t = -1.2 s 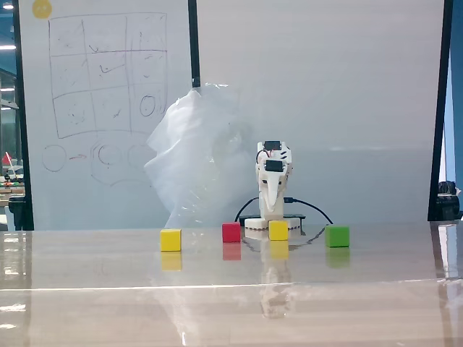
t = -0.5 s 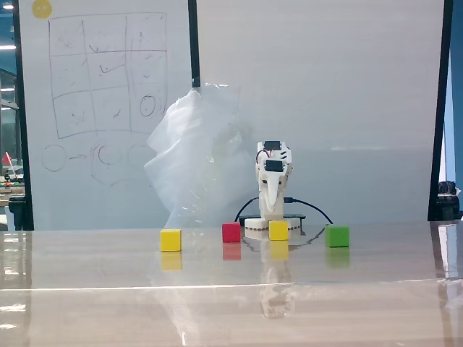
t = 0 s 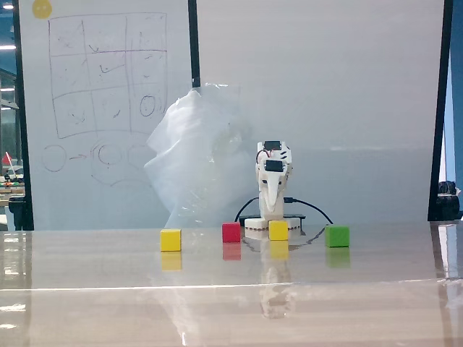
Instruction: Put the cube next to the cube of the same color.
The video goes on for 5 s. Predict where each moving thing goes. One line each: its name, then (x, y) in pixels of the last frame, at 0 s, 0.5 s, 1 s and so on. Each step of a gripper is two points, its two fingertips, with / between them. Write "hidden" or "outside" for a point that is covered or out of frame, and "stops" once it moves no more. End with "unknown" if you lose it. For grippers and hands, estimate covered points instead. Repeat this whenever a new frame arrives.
yellow cube: (279, 231) (279, 231) (279, 231) (279, 231) (279, 231) (279, 231) (279, 231) (279, 213) (279, 192) (242, 187) (211, 208)
white robot gripper: (273, 208)/(273, 206) (273, 208)/(273, 206) (273, 208)/(273, 206) (276, 190)/(273, 196) (276, 181)/(274, 181) (279, 203)/(277, 202) (280, 220)/(277, 221) (280, 211)/(277, 211) (279, 194)/(278, 193) (242, 189)/(245, 187) (209, 210)/(214, 209)

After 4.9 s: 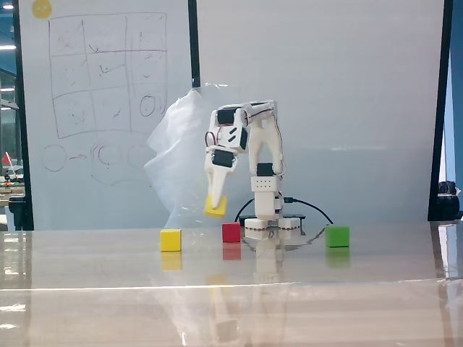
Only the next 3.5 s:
yellow cube: (216, 205) (192, 220) (195, 235) (194, 239) stops
white robot gripper: (214, 207)/(218, 206) (190, 222)/(196, 220) (193, 238)/(198, 236) (193, 236)/(199, 236) (206, 202)/(212, 201) (231, 168)/(235, 167) (277, 171)/(276, 177) (277, 198)/(276, 202)

